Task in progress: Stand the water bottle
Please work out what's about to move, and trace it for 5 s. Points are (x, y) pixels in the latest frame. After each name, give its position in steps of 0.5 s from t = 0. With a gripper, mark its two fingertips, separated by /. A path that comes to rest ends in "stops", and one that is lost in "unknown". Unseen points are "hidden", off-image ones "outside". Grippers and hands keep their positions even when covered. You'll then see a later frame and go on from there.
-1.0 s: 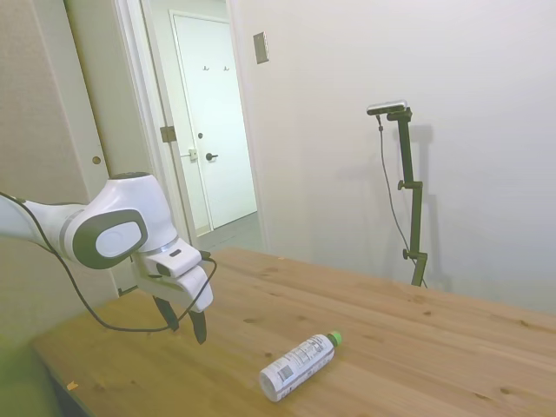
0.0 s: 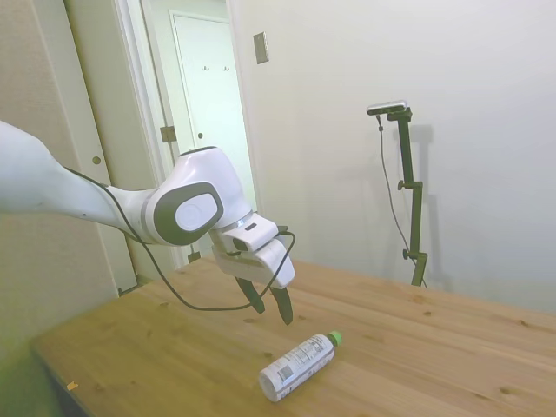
water bottle with green cap: (300, 366) (300, 366) (300, 366) (300, 366) (300, 366) (300, 366) (300, 366) (297, 364) (293, 363) (302, 332) (313, 308)
gripper: (288, 321)/(263, 311) (324, 317)/(298, 308) (339, 325)/(312, 316) (342, 340)/(315, 330) (341, 347)/(314, 336) (345, 350)/(318, 338) (348, 350)/(321, 337) (345, 350)/(323, 339) (335, 348)/(327, 344) (343, 308)/(337, 303) (341, 280)/(336, 276)

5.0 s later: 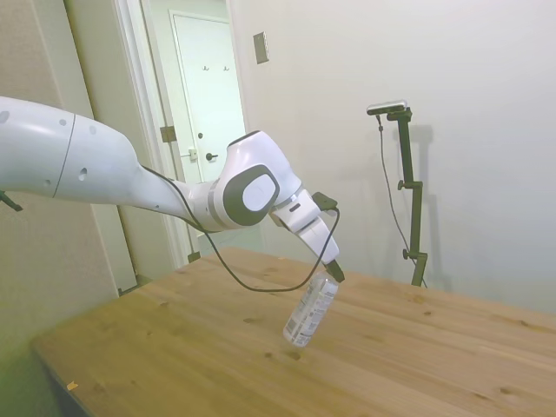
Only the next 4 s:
water bottle with green cap: (313, 308) (328, 289) (342, 270) (344, 268) (345, 273) (348, 276) stops
gripper: (341, 280)/(336, 276) (351, 255)/(349, 250) (356, 244)/(355, 240) (351, 239)/(352, 235) (351, 245)/(353, 242) (352, 246)/(354, 241) (353, 244)/(358, 233) (335, 237)/(340, 227) (297, 251)/(293, 244)

